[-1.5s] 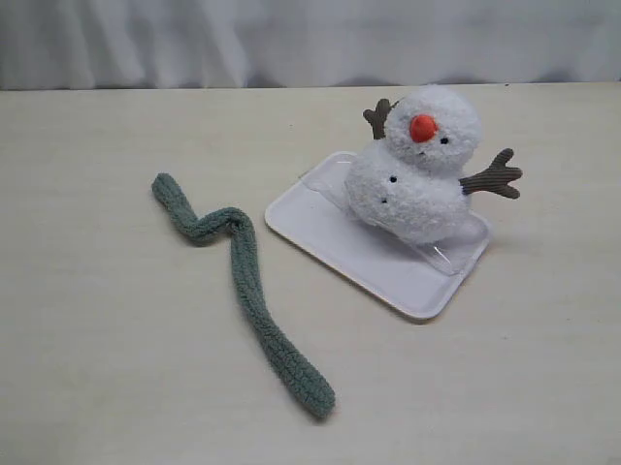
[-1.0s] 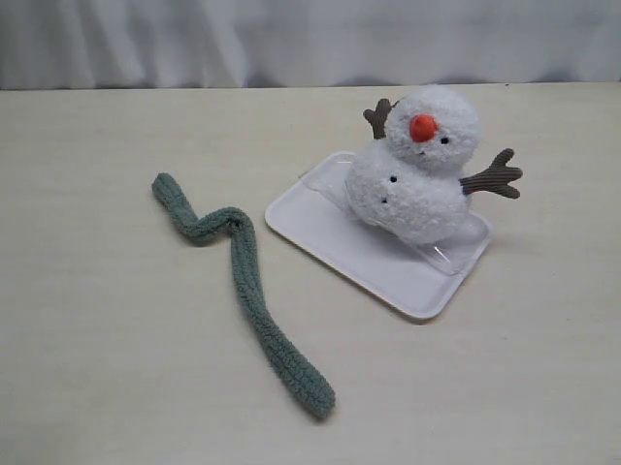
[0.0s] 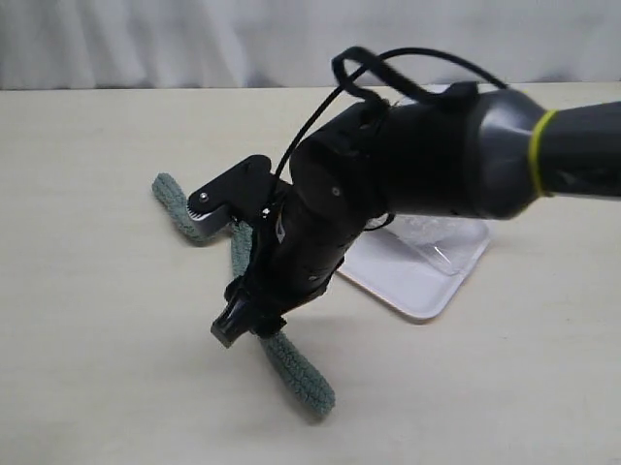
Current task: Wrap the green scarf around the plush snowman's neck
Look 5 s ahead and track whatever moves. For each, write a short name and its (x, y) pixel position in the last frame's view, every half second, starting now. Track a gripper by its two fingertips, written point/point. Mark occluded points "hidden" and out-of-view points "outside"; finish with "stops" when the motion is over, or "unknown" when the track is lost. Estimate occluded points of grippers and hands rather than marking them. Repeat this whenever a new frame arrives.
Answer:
green scarf: (246, 287) (247, 287) (247, 287) (245, 289) (242, 292) (240, 294) (355, 165) (398, 119) (410, 103) (422, 139) (422, 149)
right gripper: (264, 324)/(238, 287) (266, 322)/(241, 296) (269, 320)/(244, 306) (265, 318)/(245, 307) (261, 316)/(245, 308) (257, 314)/(246, 309) (370, 122)/(353, 116) (412, 46)/(398, 43) (432, 21)/(419, 19) (476, 76)/(463, 74) (477, 110)/(466, 105)

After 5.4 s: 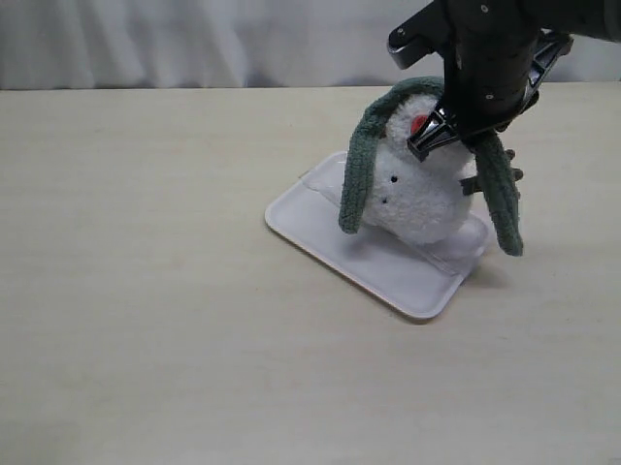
right gripper: (480, 139)/(469, 135) (470, 175)/(456, 169) (484, 168)/(454, 158) (469, 108)/(440, 102) (461, 96)/(444, 93) (482, 94)/(468, 90) (486, 122)/(474, 118) (494, 88)/(470, 91) (481, 66)/(456, 71) (463, 84)/(446, 82) (458, 91)/(443, 89)

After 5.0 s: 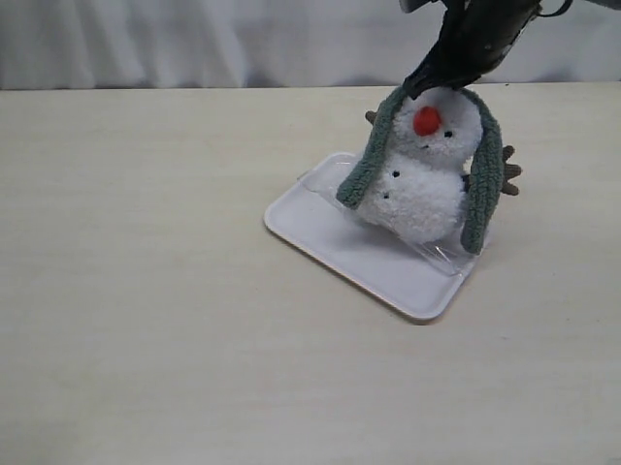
green scarf: (431, 152) (430, 175) (430, 170) (431, 168) (429, 167) (423, 167) (418, 166) (417, 168) (417, 170) stops
right gripper: (458, 91)/(443, 89) (459, 112)/(444, 109) (518, 106)/(491, 114) (536, 163)/(503, 165) (501, 251)/(473, 236) (482, 244)/(461, 229) (464, 237)/(448, 223) (456, 237)/(438, 225) (452, 240)/(429, 229) (449, 237)/(422, 227) (451, 210)/(426, 201)

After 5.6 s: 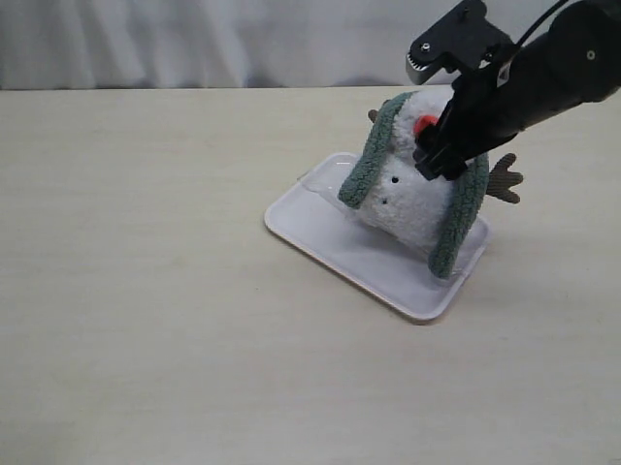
green scarf: (419, 175) (403, 203) (400, 208) (411, 183) (417, 177) (414, 184) (408, 195) stops
white plush snowman: (422, 170) (413, 190) (411, 193) (416, 176) (419, 170) (416, 176) (415, 191) stops
right gripper: (453, 177)/(431, 169) (436, 235)/(407, 223) (435, 245)/(404, 233) (452, 191)/(426, 173) (469, 122)/(446, 117) (451, 117)/(434, 122) (432, 170)/(420, 174) (430, 177)/(419, 181) stops

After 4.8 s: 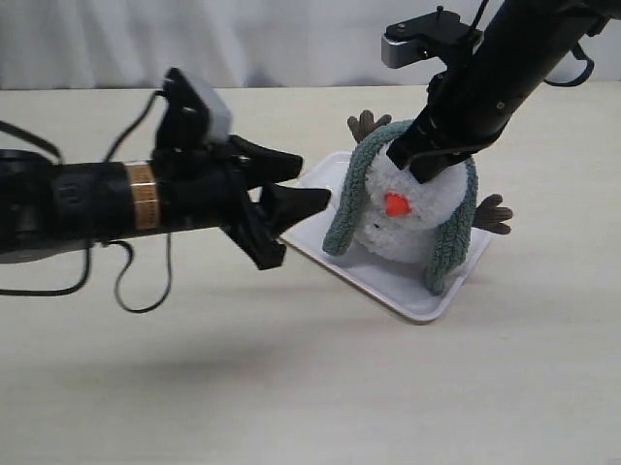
green scarf: (407, 198) (407, 198) (408, 196) (406, 196) (399, 202) (397, 208) (399, 209) (395, 208) (399, 200) (404, 192) (407, 195)
white plush snowman: (414, 192) (414, 192) (414, 192) (414, 192) (414, 192) (414, 192) (414, 192) (408, 189) (415, 179) (419, 171) (420, 172)
right gripper: (430, 176)/(419, 180) (430, 176)/(419, 180) (430, 176)/(419, 180) (430, 176)/(419, 180) (430, 176)/(419, 180) (430, 176)/(419, 180) (430, 176)/(419, 180) (475, 140)/(461, 145) (466, 214)/(442, 204) (465, 250)/(439, 218) (463, 252)/(441, 227)
left gripper: (330, 197)/(302, 164) (363, 189)/(348, 169) (360, 182)/(354, 171) (356, 181)/(352, 170) (341, 191)/(337, 180) (349, 205)/(343, 193) (366, 231)/(355, 192) (355, 240)/(343, 203) (360, 234)/(346, 200) (367, 225)/(352, 193) (361, 228)/(350, 198)

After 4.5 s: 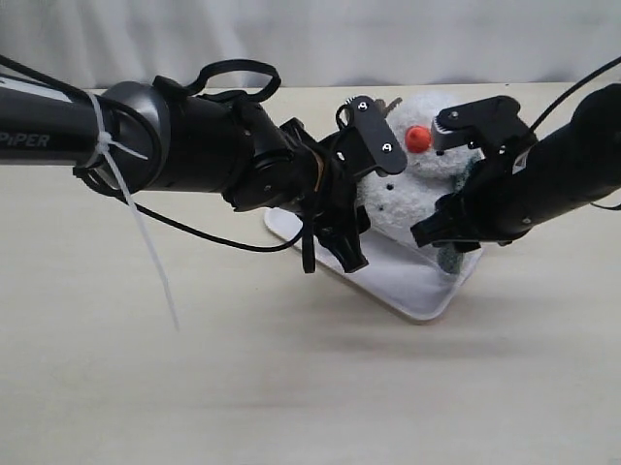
green scarf: (404, 192) (407, 195) (410, 198) (400, 204) (390, 210) (389, 207) (390, 202) (390, 209) (401, 216) (404, 211) (405, 204)
white plush snowman: (419, 171) (420, 172) (420, 172) (413, 179) (406, 185) (405, 182) (409, 178) (407, 183) (411, 184) (415, 180) (419, 175)
right gripper: (465, 250)/(439, 218) (463, 252)/(441, 227) (462, 254)/(442, 235) (427, 266)/(416, 254) (407, 280)/(397, 268) (406, 276)/(396, 264) (406, 272)/(396, 260) (406, 270)/(395, 259) (404, 270)/(393, 259) (414, 262)/(403, 250) (426, 251)/(414, 238)
left gripper: (367, 225)/(352, 193) (361, 228)/(350, 198) (356, 231)/(347, 203) (358, 230)/(350, 209) (352, 232)/(344, 211) (344, 230)/(336, 211) (346, 222)/(338, 206) (350, 233)/(343, 219) (375, 250)/(369, 238) (371, 244)/(364, 224) (359, 232)/(350, 202)

